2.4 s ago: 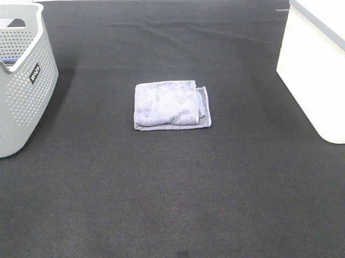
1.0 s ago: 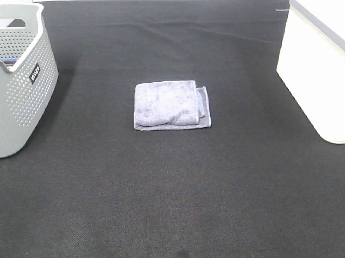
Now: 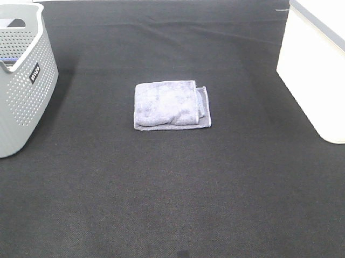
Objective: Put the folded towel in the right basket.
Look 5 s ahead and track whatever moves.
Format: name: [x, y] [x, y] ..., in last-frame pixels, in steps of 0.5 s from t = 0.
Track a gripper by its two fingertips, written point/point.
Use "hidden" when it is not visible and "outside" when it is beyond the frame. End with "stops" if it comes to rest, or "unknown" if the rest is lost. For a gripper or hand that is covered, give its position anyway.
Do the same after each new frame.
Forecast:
black robot gripper: outside outside outside outside outside outside outside [236, 21]/[267, 19] [213, 58]/[241, 61] [195, 88]/[220, 95] [188, 98]/[213, 105]

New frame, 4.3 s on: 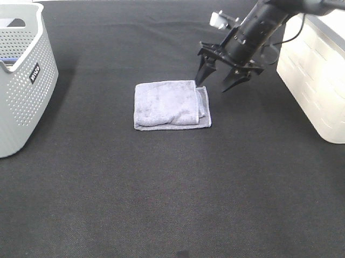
folded lavender towel: [171, 105] [171, 105] [171, 105] [171, 97] [186, 66] [215, 21] hidden [338, 16] hidden hidden hidden
black robot gripper: [197, 85]/[223, 91] [190, 95]/[215, 102] [183, 103]/[205, 110] [182, 90]/[193, 93] [184, 74]/[188, 76] outside outside outside outside outside outside

